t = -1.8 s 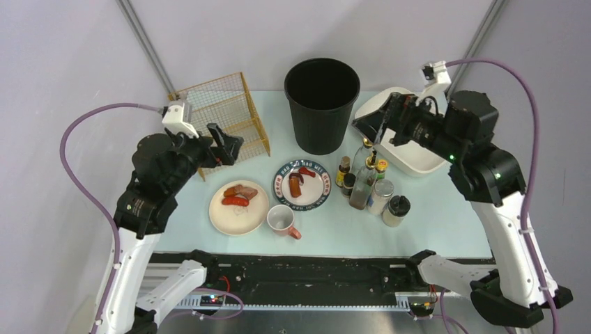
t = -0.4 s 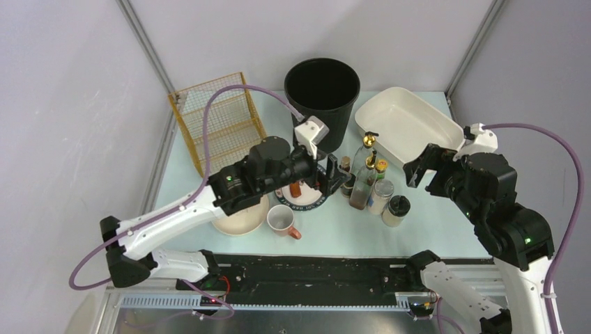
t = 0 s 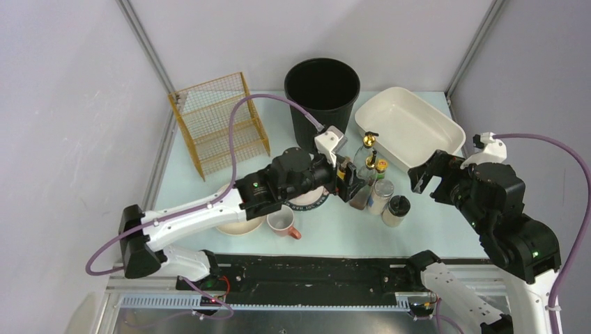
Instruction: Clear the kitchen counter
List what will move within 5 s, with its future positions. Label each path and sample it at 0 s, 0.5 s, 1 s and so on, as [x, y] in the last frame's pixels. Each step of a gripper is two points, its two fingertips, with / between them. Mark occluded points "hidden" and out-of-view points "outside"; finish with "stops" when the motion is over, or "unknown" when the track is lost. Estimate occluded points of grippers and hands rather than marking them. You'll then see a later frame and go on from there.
glass bottle with brown liquid: [363, 184] [363, 184] [363, 184] [363, 184] [363, 184] [363, 184] [362, 185] [359, 193] [337, 183] [296, 153] [257, 118]
robot's left gripper: [346, 160]/[368, 180] [360, 169]/[381, 185] [361, 168]/[378, 178] [364, 169]/[379, 177] [365, 166]/[379, 173] [368, 164]/[376, 168] [366, 165]/[374, 169] [358, 176]/[364, 181] [342, 168]/[348, 174] [286, 125]/[294, 128] [249, 91]/[257, 91]
robot's right gripper: [411, 169]/[442, 176] [410, 171]/[441, 178] [411, 173]/[442, 180] [408, 176]/[438, 183] [404, 181]/[434, 187] [403, 184]/[432, 189] [403, 185]/[432, 190] [400, 184]/[429, 189] [398, 183]/[426, 187] [391, 174]/[417, 176] [380, 168]/[405, 169]

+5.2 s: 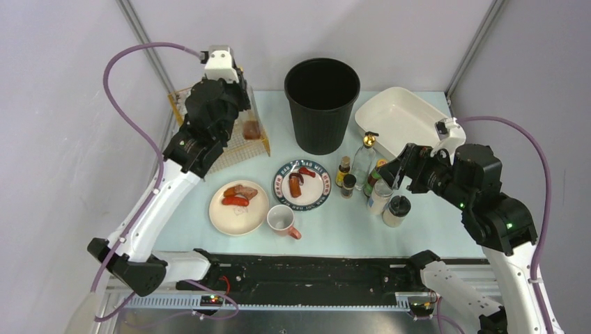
glass bottle with brown liquid: [247, 107] [237, 81] hidden hidden [232, 68] [235, 83] [235, 94] stops
robot's left gripper: [234, 80]/[244, 80] [220, 50]/[229, 49] [210, 21]/[219, 19] [210, 24]/[218, 22] [214, 33]/[222, 31] [222, 53]/[230, 51] [230, 67]/[236, 65] [232, 74]/[238, 72] [221, 71]/[242, 65] [226, 70]/[253, 64] [266, 93]/[293, 96]
robot's right gripper: [377, 168]/[402, 168] [371, 165]/[395, 165] [365, 161]/[388, 161] [363, 160]/[387, 161] [362, 163]/[386, 163] [363, 167]/[386, 167] [364, 171]/[388, 172] [364, 173]/[389, 174] [366, 174]/[391, 174] [372, 179]/[396, 178] [381, 185]/[408, 184]

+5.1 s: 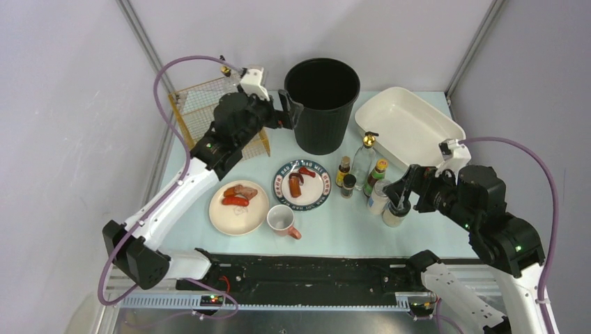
clear glass bottle with gold spout: [363, 163] [363, 163] [363, 163] [363, 163] [363, 163] [363, 163] [365, 162] [364, 158] [351, 130] [338, 101] [281, 88]
robot's left gripper: [276, 101]/[302, 105] [328, 133]/[351, 148] [350, 145]/[372, 161] [358, 140]/[380, 155] [361, 143]/[377, 153] [370, 140]/[380, 146] [372, 139]/[380, 144] [371, 138]/[379, 143] [367, 110]/[376, 115] [342, 65]/[353, 69] [269, 44]/[281, 45]
robot's right gripper: [385, 187]/[412, 186] [405, 181]/[436, 182] [406, 179]/[438, 179] [406, 181]/[437, 181] [404, 183]/[435, 183] [403, 184]/[434, 184] [402, 185]/[433, 184] [401, 182]/[431, 182] [401, 182]/[431, 181] [399, 180]/[429, 180] [388, 175]/[417, 174]

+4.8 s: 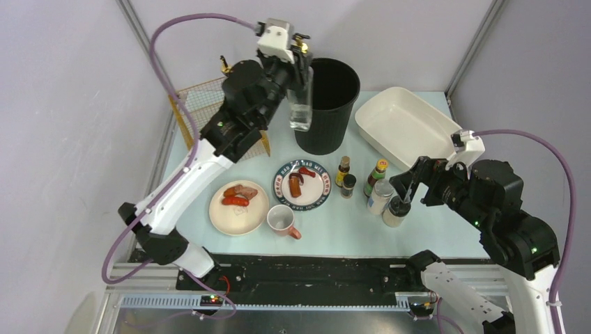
clear glass bottle with gold spout: [301, 90] [234, 82] [206, 79] [204, 78] [202, 77] [201, 76] [201, 77] [200, 77] [199, 76] [202, 76] [211, 80]
robot's left gripper: [297, 49]/[309, 51] [218, 36]/[230, 35] [183, 36]/[194, 33] [185, 37]/[196, 35] [176, 29]/[187, 26] [184, 38]/[194, 35] [185, 38]/[195, 35] [184, 38]/[194, 36] [177, 34]/[187, 30] [182, 34]/[191, 31] [194, 39]/[204, 36]
robot's right gripper: [391, 177]/[420, 176] [383, 172]/[411, 170] [375, 169]/[402, 166] [366, 168]/[391, 165] [361, 167]/[387, 165] [359, 167]/[384, 164] [356, 168]/[381, 165] [352, 169]/[377, 166] [349, 170]/[374, 166] stops

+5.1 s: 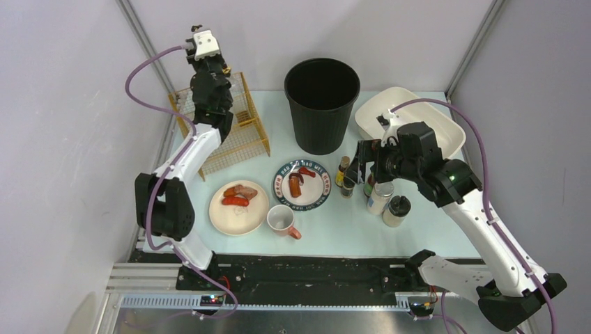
clear glass bottle with gold spout: [212, 80] [221, 88] [221, 92] [222, 97] [217, 78] [203, 75] hidden hidden hidden hidden hidden
robot's left gripper: [196, 39]/[205, 36] [204, 50]/[213, 47] [199, 56]/[210, 53] [206, 65]/[216, 63] [197, 37]/[207, 35] [180, 34]/[189, 31] [172, 32]/[180, 27] [189, 41]/[197, 37] [199, 47]/[207, 43] [206, 59]/[214, 56] [202, 66]/[210, 63]
robot's right gripper: [346, 172]/[370, 168] [352, 175]/[376, 169] [357, 186]/[380, 179] [358, 190]/[381, 183] [356, 192]/[379, 185] [351, 192]/[373, 185] [347, 194]/[368, 186] [345, 197]/[365, 189] [345, 197]/[365, 190] stops

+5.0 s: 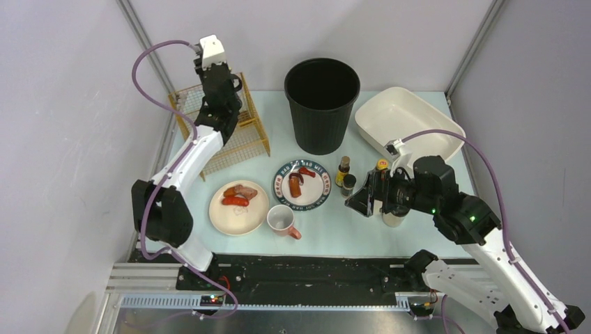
robot's left gripper: [203, 66]/[211, 63] [187, 77]/[194, 73] [185, 96]/[191, 93] [177, 99]/[198, 89] [171, 102]/[198, 89] [219, 125]/[247, 120] [292, 144]/[314, 152] [357, 170]/[374, 187] [376, 164]/[395, 180] [376, 161]/[398, 178] [377, 157]/[397, 171]
robot's right gripper: [346, 201]/[366, 194] [343, 203]/[363, 196] [342, 204]/[362, 196] [341, 203]/[363, 196] [347, 200]/[369, 194] [363, 189]/[389, 185] [381, 183]/[409, 185] [403, 181]/[435, 187] [411, 188]/[443, 195] stops

